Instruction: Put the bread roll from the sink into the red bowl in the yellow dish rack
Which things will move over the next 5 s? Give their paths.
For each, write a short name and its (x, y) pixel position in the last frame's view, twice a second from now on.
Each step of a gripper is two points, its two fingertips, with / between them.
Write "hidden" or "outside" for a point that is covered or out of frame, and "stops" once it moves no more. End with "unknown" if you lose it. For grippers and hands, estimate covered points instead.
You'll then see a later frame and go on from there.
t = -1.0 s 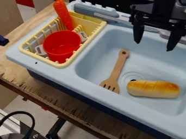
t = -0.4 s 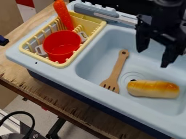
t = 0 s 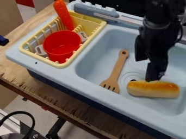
bread roll: (153, 89) (153, 89) (153, 89) (154, 90) (154, 85) (146, 55) (115, 33) (91, 28) (72, 29) (65, 37) (66, 41)
black robot gripper: (139, 61)/(151, 81) (144, 74)/(153, 97) (146, 81)/(152, 103) (148, 83)/(153, 101) (148, 79)/(154, 96) (138, 51)/(146, 67) (108, 29)/(116, 44) (85, 24)/(92, 38) (68, 26)/(72, 39) (62, 34)/(66, 47) (61, 35)/(69, 49)

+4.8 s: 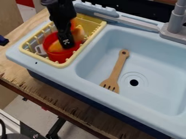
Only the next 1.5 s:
black robot gripper: (62, 36)/(68, 48) (62, 33)/(71, 49) (67, 28)/(82, 43) (72, 23)/(92, 37)

